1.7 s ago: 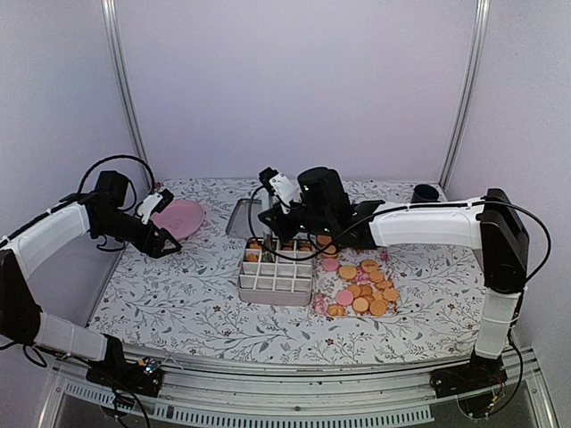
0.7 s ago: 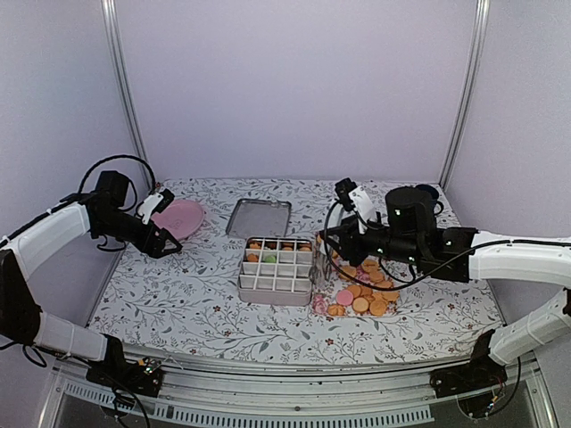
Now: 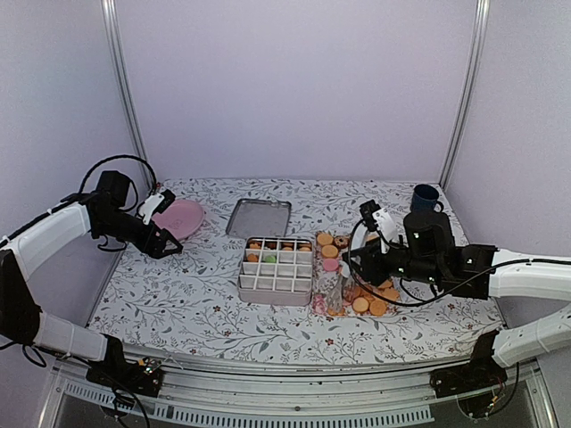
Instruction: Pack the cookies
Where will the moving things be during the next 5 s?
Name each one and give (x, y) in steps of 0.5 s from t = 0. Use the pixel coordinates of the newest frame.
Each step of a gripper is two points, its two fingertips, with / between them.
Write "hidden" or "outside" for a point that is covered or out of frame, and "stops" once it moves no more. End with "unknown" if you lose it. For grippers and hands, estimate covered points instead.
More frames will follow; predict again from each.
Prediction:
metal tongs with white handle: (348, 273) (344, 276) (341, 278) (342, 267) (344, 261) (341, 271) (336, 278) (333, 276) (327, 243) (300, 230) (286, 227)
orange swirl cookie: (335, 309) (335, 309) (335, 309) (335, 309) (334, 308) (334, 308) (333, 307) (332, 306) (321, 275) (297, 261) (286, 258)
robot's right gripper: (344, 255)/(355, 249) (338, 262)/(350, 255) (335, 262)/(346, 256) (337, 257)/(347, 251) (335, 232)/(343, 228) (334, 257)/(344, 250) (327, 264)/(339, 257) (325, 260)/(335, 255) (324, 229)/(335, 223) (282, 203)/(292, 198) (280, 208)/(289, 203)

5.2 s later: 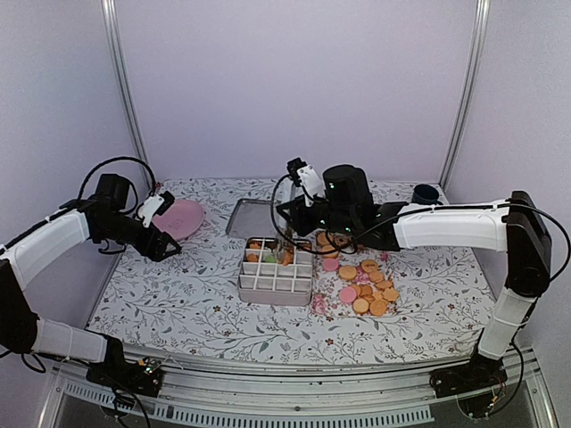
metal tongs with white handle: (285, 226) (286, 226) (286, 225) (286, 215) (284, 216) (284, 217) (285, 219) (290, 219) (302, 212) (347, 233) (366, 259)
robot's right gripper: (280, 207)/(289, 203) (279, 208)/(291, 201) (278, 206)/(289, 200) (277, 199)/(288, 193) (276, 206)/(284, 201) (276, 205)/(283, 200) (278, 207)/(284, 202) (279, 214)/(286, 208) (286, 196)/(294, 189) (347, 225)/(356, 219) (357, 243)/(368, 237)

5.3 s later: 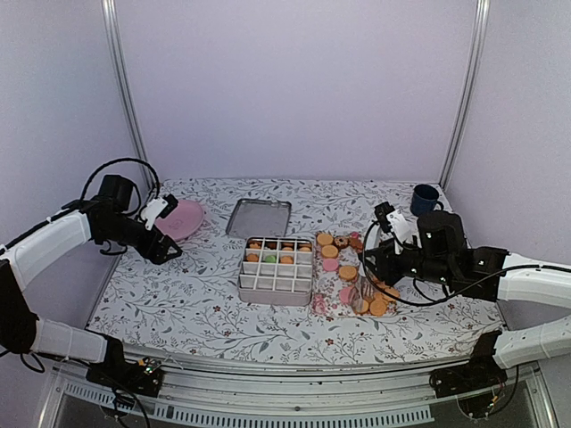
metal tongs with white handle: (367, 272) (367, 271) (368, 270) (366, 272) (364, 275) (366, 272) (366, 267) (358, 267) (349, 267) (347, 256) (347, 241)
robot's right gripper: (360, 255)/(371, 249) (362, 253)/(373, 247) (363, 254)/(374, 247) (360, 262)/(370, 256) (357, 260)/(368, 254) (354, 258)/(366, 252) (362, 248)/(374, 241) (346, 243)/(359, 236) (339, 251)/(352, 242) (336, 253)/(346, 246) (334, 228)/(344, 222)

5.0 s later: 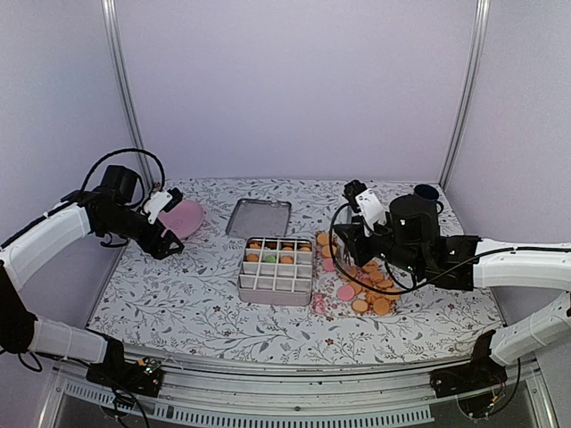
metal tongs with white handle: (347, 241) (351, 251) (354, 261) (354, 265) (351, 269) (352, 269) (350, 270) (346, 272) (331, 278) (303, 320) (280, 364)
pink round cookie: (345, 292) (345, 293) (343, 295) (337, 299) (331, 301) (324, 305) (316, 307) stops
robot's right gripper: (334, 228)/(344, 222) (341, 239)/(353, 232) (351, 248)/(363, 242) (349, 251)/(358, 248) (346, 252)/(358, 249) (348, 253)/(355, 252) (348, 255)/(353, 255) (345, 254)/(355, 252) (323, 261)/(336, 253) (323, 257)/(331, 252) (290, 266)/(302, 252)

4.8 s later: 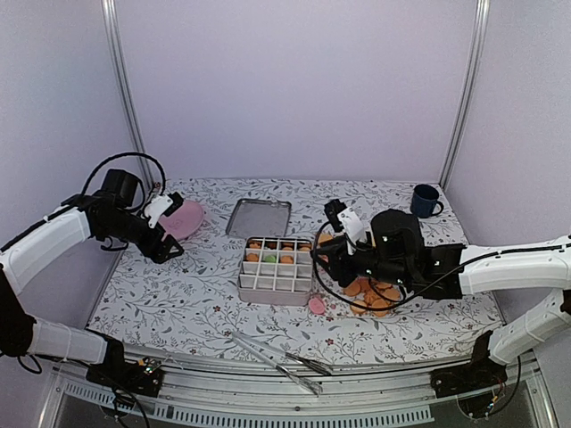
metal tongs with white handle: (281, 361) (279, 366) (279, 366) (278, 364) (261, 317) (226, 218) (211, 181) (204, 181) (212, 195) (224, 216) (232, 232)
robot's left gripper: (164, 233)/(182, 252) (165, 238)/(183, 258) (165, 238)/(183, 258) (165, 238)/(183, 258) (169, 238)/(185, 257) (190, 219)/(197, 234) (204, 208)/(198, 216) (208, 218)/(206, 219) (213, 232)/(213, 232) (224, 262)/(224, 262) (224, 270)/(224, 270)
robot's right gripper: (311, 254)/(321, 247) (269, 343)/(275, 325) (288, 364)/(291, 351) (293, 358)/(293, 356) (284, 320)/(284, 320) (247, 221)/(248, 221) (223, 189)/(224, 189) (214, 190)/(215, 190) (231, 206)/(248, 192) (244, 217)/(247, 196) (233, 228)/(234, 214)

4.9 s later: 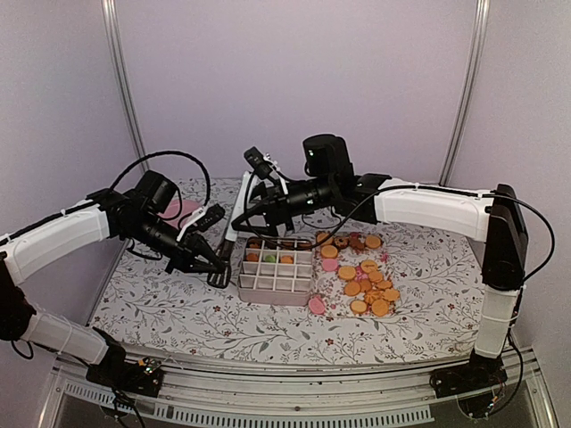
metal tongs with white handle: (232, 232) (234, 237) (235, 243) (235, 248) (248, 257) (287, 246) (333, 257) (335, 270) (329, 276) (327, 275) (333, 270)
robot's left gripper: (224, 269)/(224, 270) (223, 274)/(223, 274) (222, 278)/(221, 278) (221, 280)/(221, 281) (222, 270)/(221, 284) (211, 250)/(214, 276) (188, 232)/(199, 256) stops
robot's right gripper: (233, 228)/(234, 212) (234, 229)/(235, 213) (240, 236)/(239, 225) (238, 238)/(239, 230) (246, 246)/(248, 240) (289, 232)/(292, 226) (333, 248)/(339, 239) (333, 260)/(340, 251) (325, 271)/(333, 261) (324, 267)/(331, 260) (331, 258)/(337, 252)

